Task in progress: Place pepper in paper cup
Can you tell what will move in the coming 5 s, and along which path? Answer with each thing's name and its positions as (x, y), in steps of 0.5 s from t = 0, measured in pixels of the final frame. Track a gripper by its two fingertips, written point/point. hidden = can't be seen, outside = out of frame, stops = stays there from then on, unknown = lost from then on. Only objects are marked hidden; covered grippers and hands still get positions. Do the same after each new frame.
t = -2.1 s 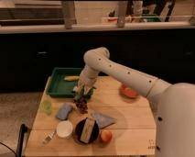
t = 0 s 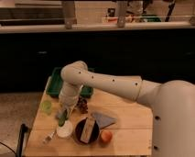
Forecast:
green pepper: (63, 118) (59, 122) (58, 124) (55, 127) (51, 130) (50, 132) (49, 135) (51, 135) (53, 133) (55, 131) (57, 129)
robot's right gripper: (64, 113)/(63, 113) (60, 118)/(59, 117) (59, 120)/(57, 120) (56, 122)/(55, 122) (52, 125)/(51, 125) (51, 129)/(50, 128) (51, 131)/(50, 131) (53, 132)/(51, 132) (54, 130)/(52, 130) (57, 129)/(56, 128) (60, 128)/(58, 126)

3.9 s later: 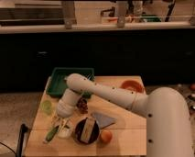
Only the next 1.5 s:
green pepper: (52, 133) (55, 131) (58, 130) (57, 128)
robot's right gripper: (54, 131)/(52, 130) (56, 129)/(55, 128) (59, 128)/(58, 127) (63, 131)/(52, 122)

